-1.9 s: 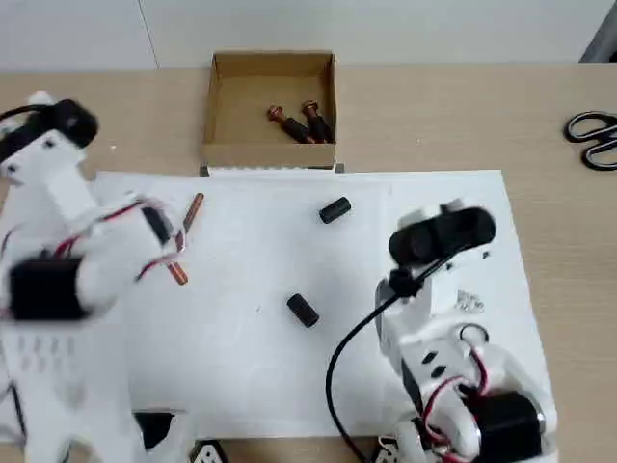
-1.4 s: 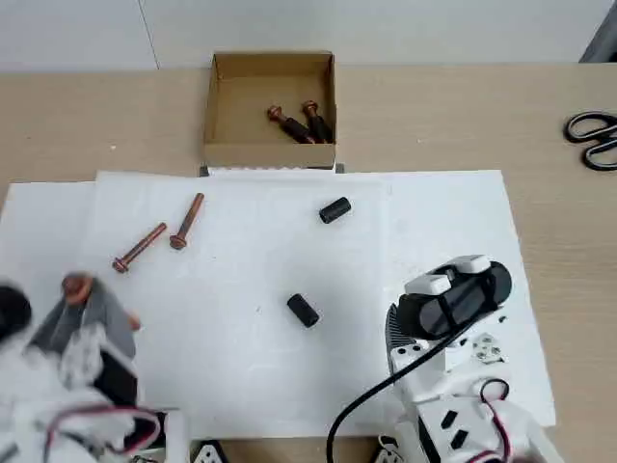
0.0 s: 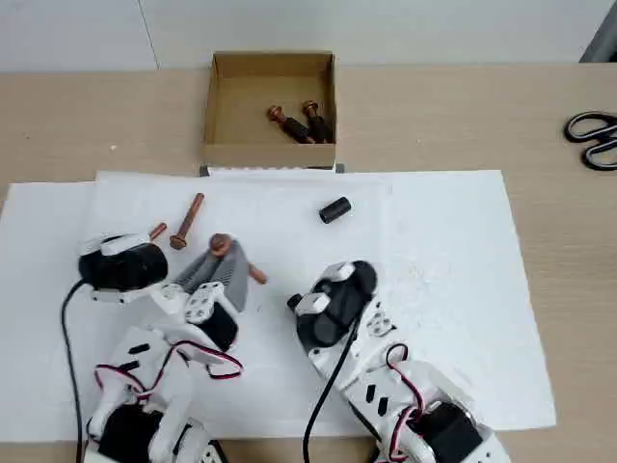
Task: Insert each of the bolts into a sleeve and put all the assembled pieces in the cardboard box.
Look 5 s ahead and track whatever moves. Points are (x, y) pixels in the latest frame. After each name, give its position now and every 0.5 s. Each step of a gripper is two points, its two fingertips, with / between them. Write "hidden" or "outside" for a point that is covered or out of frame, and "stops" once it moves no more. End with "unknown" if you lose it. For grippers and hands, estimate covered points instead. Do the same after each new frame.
copper bolt: (240, 261) (259, 266) (275, 272) (281, 280) (281, 280) (282, 279) (285, 281) (297, 290) (301, 294) (303, 295) hidden
left gripper: (215, 250)/(235, 241) (233, 253)/(255, 245) (250, 258)/(273, 251) (258, 266)/(282, 260) (258, 265)/(282, 259) (258, 264)/(282, 258) (261, 265)/(284, 260) (275, 274)/(298, 272) (278, 274)/(303, 276) (274, 268)/(307, 275) (233, 250)/(282, 265)
right gripper: (308, 310)/(327, 295) (306, 309)/(326, 295) (304, 310)/(323, 295) (299, 317)/(317, 299) (298, 317)/(315, 300) (298, 318)/(315, 301) (299, 318)/(315, 301) (298, 319)/(314, 302) (298, 319)/(314, 302) (297, 320)/(314, 302) (305, 315)/(321, 297)

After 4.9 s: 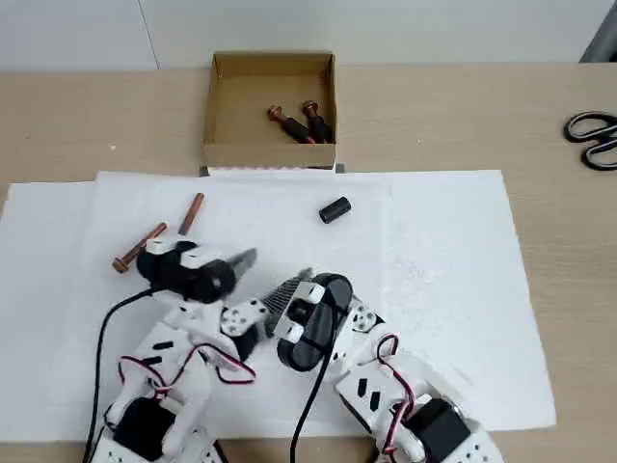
copper bolt: hidden (361, 271) hidden hidden hidden (358, 168) (336, 115) (311, 102) (304, 122) (293, 145) (293, 145)
black sleeve: hidden hidden hidden hidden (387, 254) hidden hidden hidden hidden (298, 145) (298, 145)
left gripper: (255, 251)/(311, 270) (145, 245)/(162, 243) (148, 248)/(165, 246) stops
right gripper: (295, 321)/(310, 303) (345, 291)/(364, 275) (379, 281)/(402, 272) (378, 270)/(401, 261) (367, 235)/(391, 227) (350, 186)/(372, 179) (328, 126)/(348, 118) (304, 114)/(324, 105) (300, 127)/(323, 116) (305, 139)/(337, 126) (319, 187)/(351, 176)

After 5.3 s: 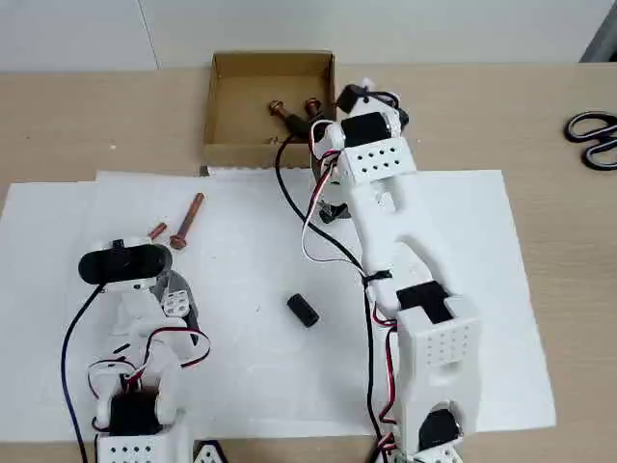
black sleeve: (335, 211) (334, 211) (334, 207) (334, 204) (334, 200) hidden hidden (471, 298) (488, 307) (493, 310) (493, 304)
left gripper: (149, 249)/(166, 247) (149, 249)/(166, 247) (146, 249)/(163, 247) (143, 249)/(159, 247) (140, 249)/(156, 247) (135, 250)/(153, 248) (131, 251)/(149, 249) (131, 234)/(155, 229) (120, 233)/(138, 223) (121, 250)/(136, 235) (125, 254)/(140, 237)
right gripper: (322, 206)/(354, 198) (322, 205)/(348, 214) (323, 200)/(346, 212) (323, 196)/(344, 209) (324, 192)/(342, 206) (364, 233)/(385, 243) (405, 273)/(427, 280) (449, 291)/(473, 302) (474, 302)/(498, 317) (478, 304)/(502, 319) (479, 299)/(504, 313)

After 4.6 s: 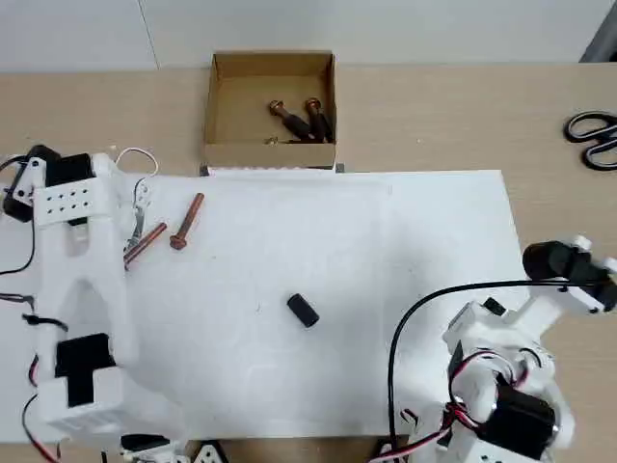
copper bolt: (139, 248) (139, 248) (139, 248) (139, 248) (139, 248) (139, 248) (139, 248) (135, 237) (131, 228) stops
black sleeve: (493, 310) (493, 303) (494, 296) (498, 286) (498, 286) (498, 286) (498, 286) (497, 289) stops
left gripper: (121, 254)/(137, 238) (125, 254)/(141, 237) (130, 254)/(145, 235) (122, 234)/(138, 221) (133, 262)/(154, 258) (128, 273)/(148, 274) (112, 274)/(129, 277) (100, 250)/(114, 247) (93, 232)/(105, 223) (105, 234)/(120, 222) (110, 239)/(123, 226)
right gripper: (478, 304)/(502, 319) (479, 297)/(504, 312) (480, 291)/(505, 305) (483, 282)/(508, 296) (484, 282)/(509, 295) (484, 282)/(509, 295) (484, 282)/(509, 295) (482, 285)/(507, 299) stops

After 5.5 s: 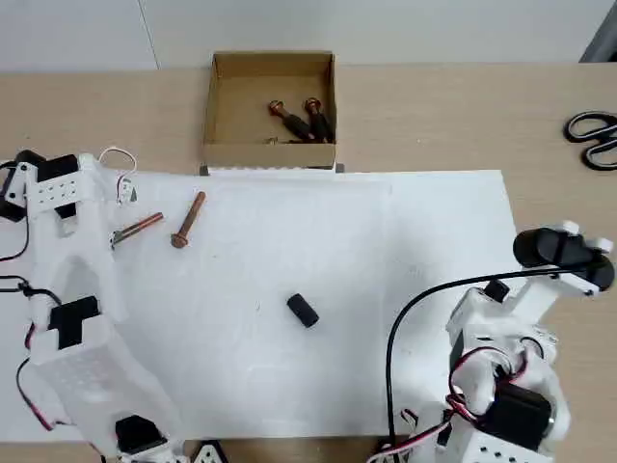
copper bolt: (131, 228) (131, 228) (133, 228) (134, 230) hidden hidden (129, 214) stops
left gripper: (109, 248)/(119, 232) (111, 246)/(122, 228) (126, 240)/(145, 213) (141, 241)/(158, 215) (144, 239)/(158, 217) (143, 230)/(157, 207) (133, 218)/(147, 193) (127, 229)/(139, 205) (122, 223)/(135, 198) (122, 229)/(135, 204) (124, 231)/(136, 209)

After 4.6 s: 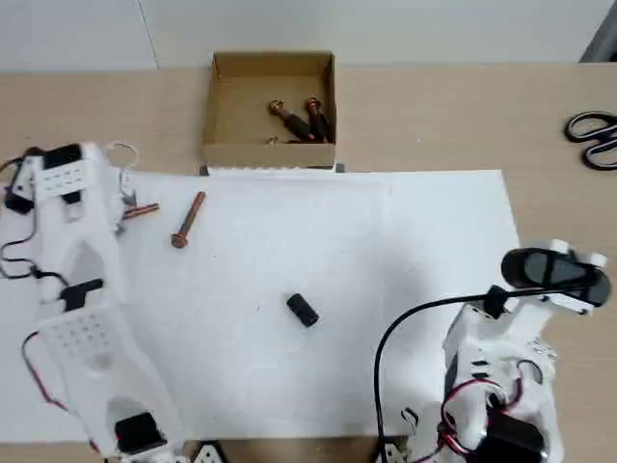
copper bolt: (129, 214) (129, 216) (128, 211) (150, 206) (189, 236) (215, 254) (228, 262) (229, 253) (222, 223) (204, 221) (186, 253)
black sleeve: (495, 302) (495, 302) (495, 302) (495, 302) (494, 302) (492, 303) (493, 302) (490, 300) (474, 292) hidden hidden
left gripper: (122, 231)/(135, 206) (124, 231)/(136, 209) (124, 218)/(134, 205) (144, 206)/(156, 198) (181, 228)/(198, 230) (208, 249)/(224, 256) (223, 259)/(236, 273) (222, 249)/(236, 261) (217, 216)/(233, 226) (197, 211)/(216, 218) (179, 236)/(203, 236)
right gripper: (481, 299)/(507, 309) (481, 299)/(507, 309) (481, 299)/(507, 309) (481, 299)/(507, 309) (480, 299)/(506, 309) (479, 301)/(505, 310) (479, 299)/(505, 309) (477, 297)/(503, 306) (460, 288)/(487, 294) (427, 297)/(453, 296) (381, 299)/(405, 292)

